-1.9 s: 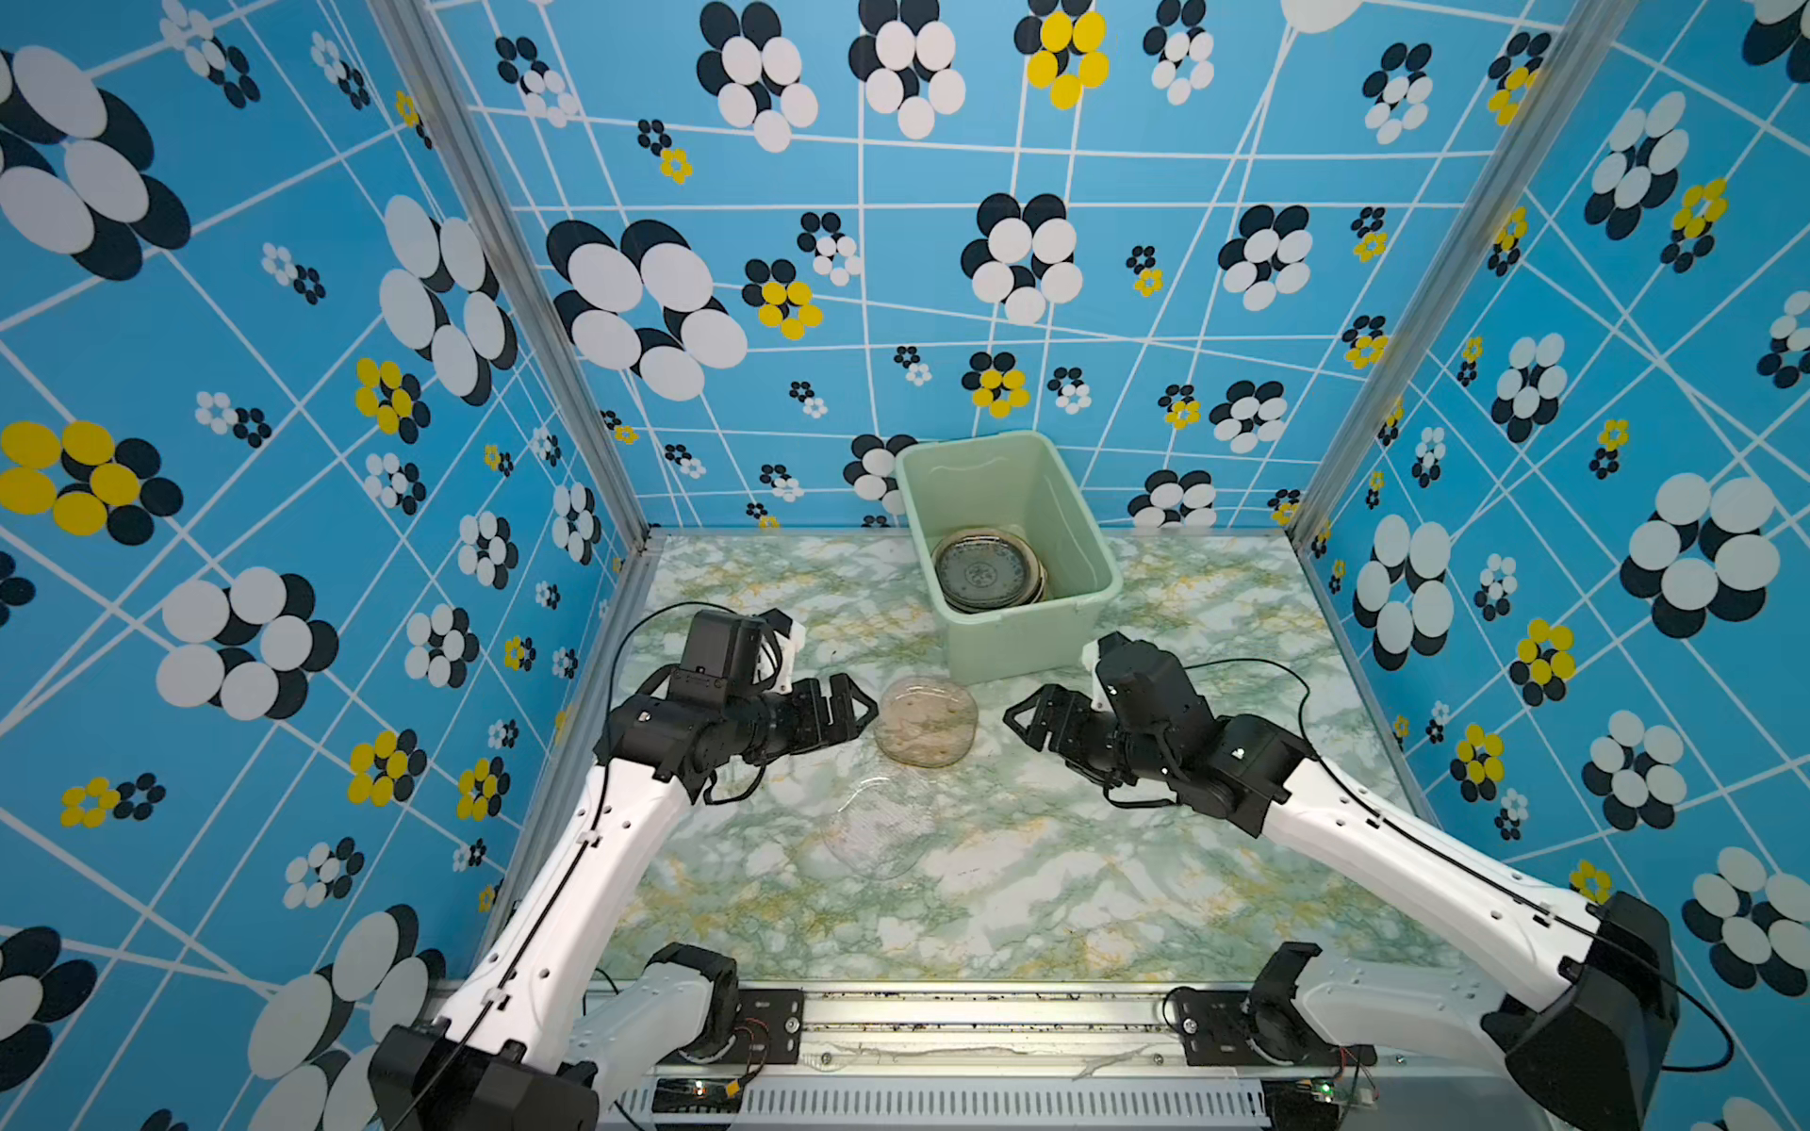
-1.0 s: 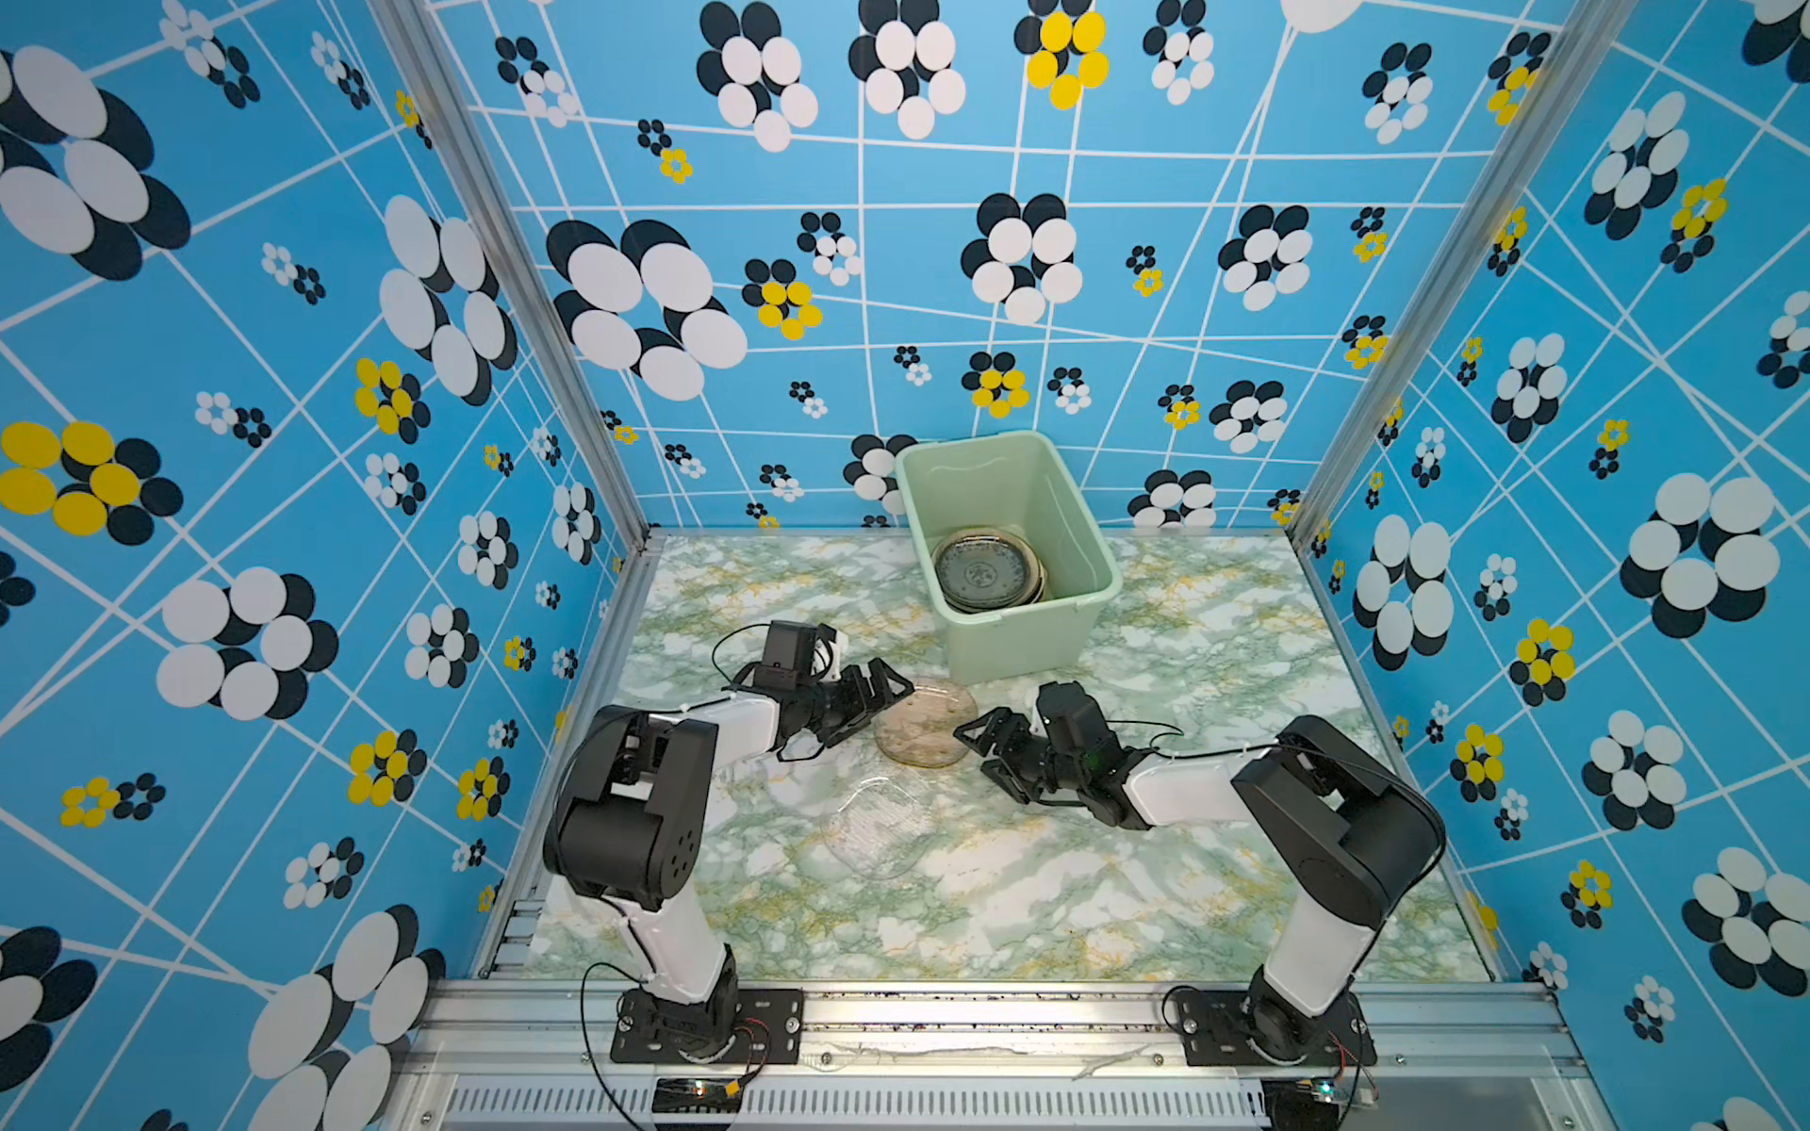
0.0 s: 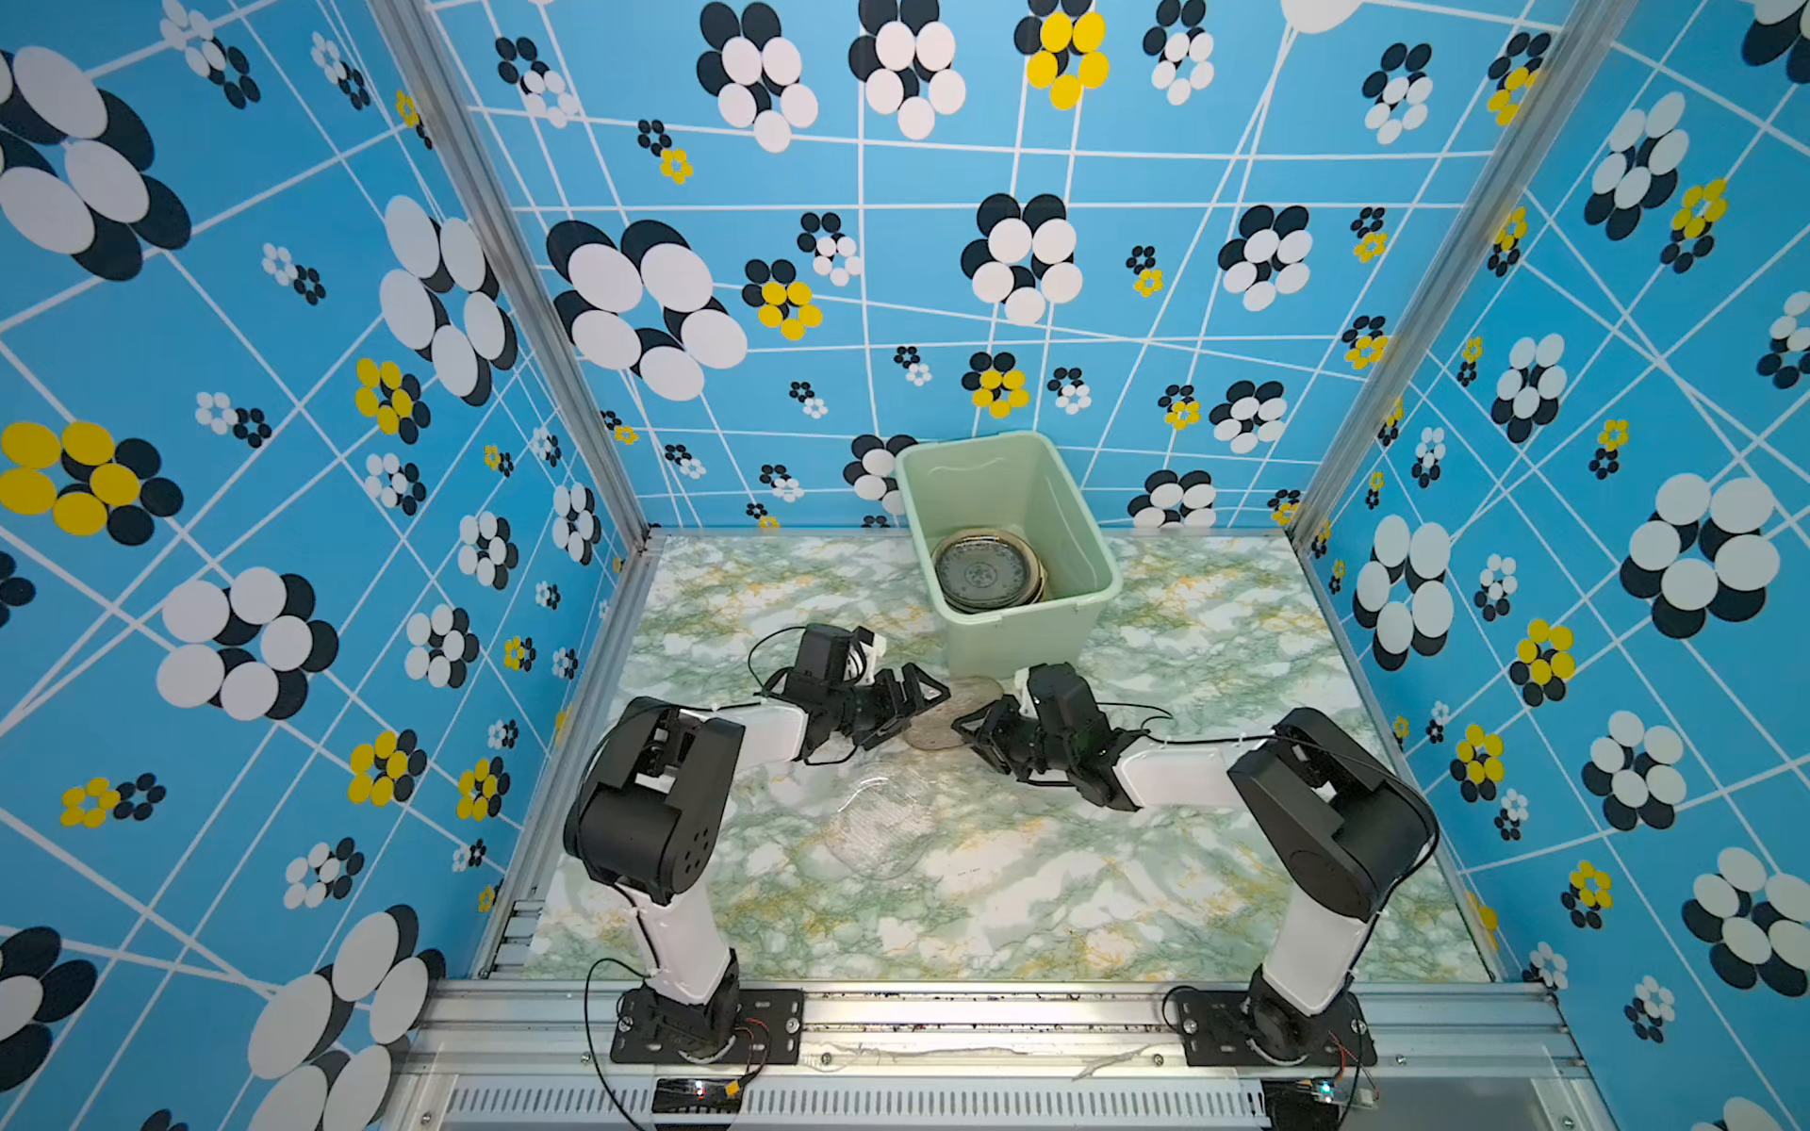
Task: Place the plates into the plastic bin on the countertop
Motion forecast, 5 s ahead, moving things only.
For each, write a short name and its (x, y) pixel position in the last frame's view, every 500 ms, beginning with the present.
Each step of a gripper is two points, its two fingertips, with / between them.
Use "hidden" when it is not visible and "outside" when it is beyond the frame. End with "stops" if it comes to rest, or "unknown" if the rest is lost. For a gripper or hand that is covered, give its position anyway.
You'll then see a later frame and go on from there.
brown translucent plate: (950, 713) (959, 707) (1001, 728) (1057, 677) (1021, 581) (1020, 537) (1010, 543) (998, 554) (986, 566) stops
robot's left gripper: (911, 722)/(949, 694) (910, 716)/(948, 689) (888, 706)/(932, 682) (833, 668)/(886, 658) (813, 645)/(872, 649) (815, 613)/(879, 628) (859, 619)/(923, 633) (887, 614)/(950, 629) (883, 612)/(947, 627) stops
robot's right gripper: (953, 724)/(962, 737) (971, 726)/(974, 731) (1016, 751)/(1021, 756) (1072, 707)/(1076, 711) (1047, 604)/(1052, 610) (1035, 529)/(1040, 533) (1036, 545)/(1041, 549) (993, 564)/(997, 568) stops

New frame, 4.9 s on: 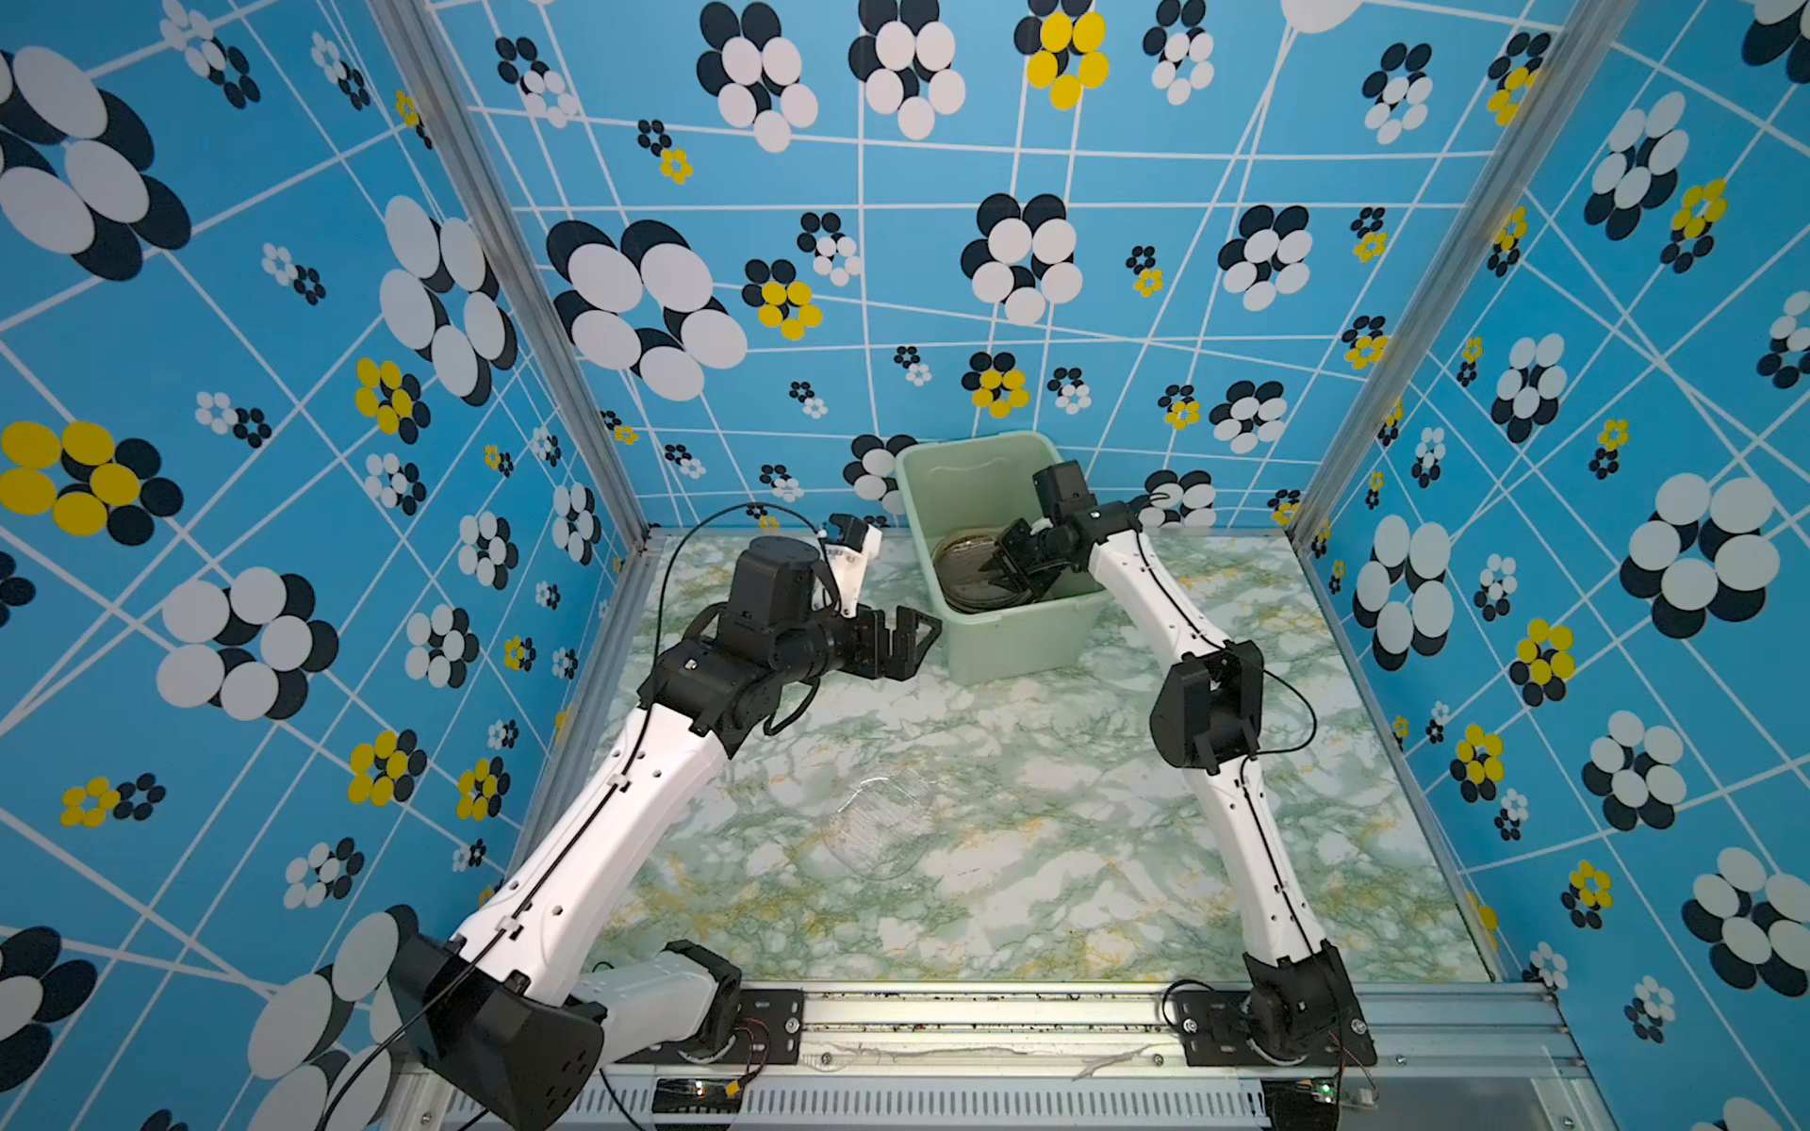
robot's left gripper: (873, 613)/(940, 627) (872, 614)/(938, 628) (871, 614)/(938, 627) (864, 610)/(932, 623) (788, 687)/(862, 673) (784, 861)/(851, 824) (801, 865)/(853, 829) (810, 858)/(849, 820) (819, 871)/(841, 834) (826, 856)/(838, 832) (829, 844)/(835, 833)
robot's right gripper: (982, 568)/(991, 579) (973, 554)/(1001, 594) (974, 542)/(1009, 593) (1003, 514)/(1040, 567) (965, 514)/(1029, 546) (968, 764)/(1020, 784) (950, 807)/(986, 832) (918, 811)/(949, 833) (906, 810)/(923, 823) stops

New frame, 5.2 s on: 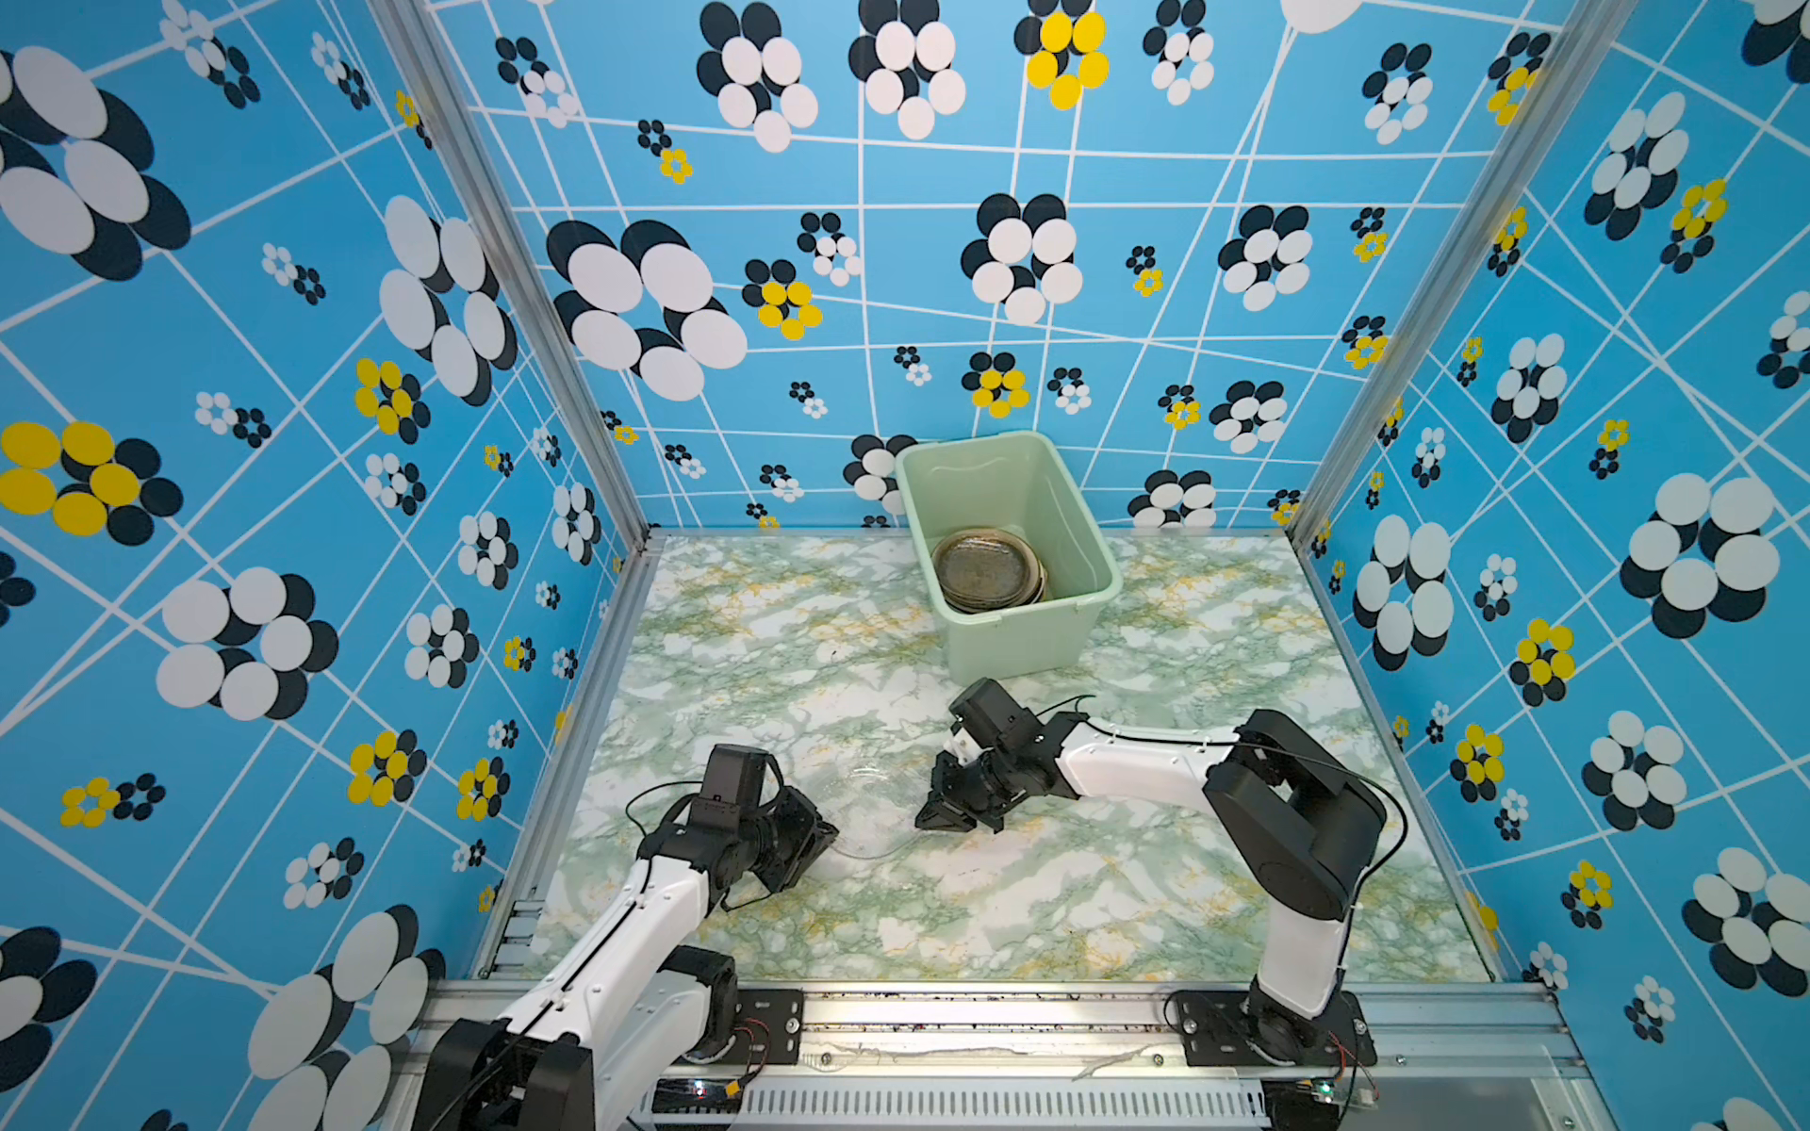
clear plate: (874, 811) (882, 795) (908, 761) (932, 737) (947, 688) (997, 545) (1003, 529) (987, 550) stops
robot's left gripper: (832, 836)/(835, 832) (834, 812)/(837, 809) (863, 768)/(866, 764) (888, 751)/(891, 748) (882, 717)/(913, 686) (857, 633)/(904, 610) (857, 597)/(913, 583) (863, 599)/(918, 582) (849, 597)/(903, 577) stops
robot's right gripper: (915, 824)/(917, 825) (913, 793)/(943, 803) (970, 744)/(1000, 748) (971, 728)/(974, 728) (987, 689)/(989, 690) (1045, 523)/(1048, 525) (1046, 542)/(1049, 543) (1015, 539)/(1017, 541) (1000, 555)/(1002, 557) stops

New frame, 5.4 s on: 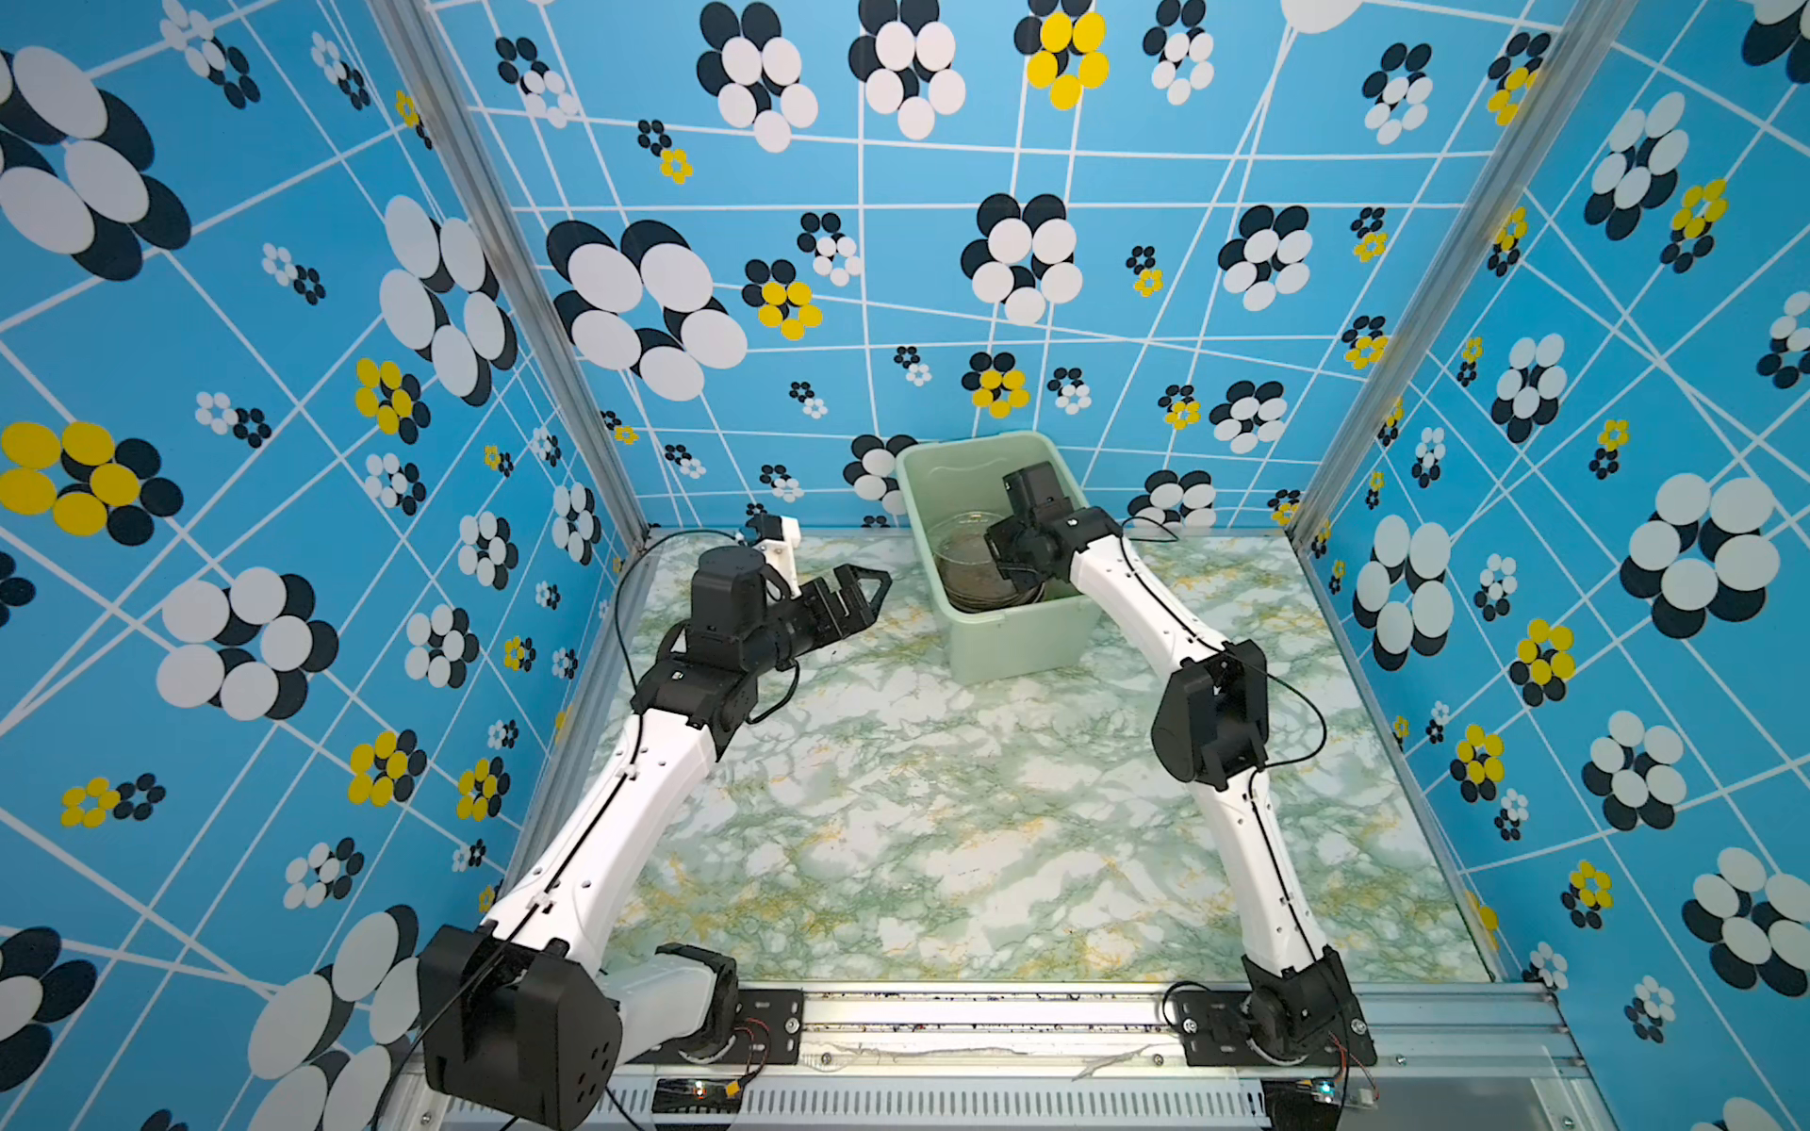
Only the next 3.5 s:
robot's left gripper: (835, 601)/(888, 578) (829, 599)/(881, 575) (819, 601)/(872, 576) (778, 611)/(837, 587) (700, 669)/(776, 647) (659, 757)/(734, 731) (688, 713)/(756, 698) (720, 681)/(787, 679)
robot's right gripper: (999, 554)/(1001, 559) (1003, 573)/(1010, 589) (1005, 551)/(1023, 592) (1010, 498)/(1044, 544) (1119, 521)/(1198, 548) (1222, 687)/(1304, 710) (1191, 698)/(1263, 711) (1179, 681)/(1247, 689)

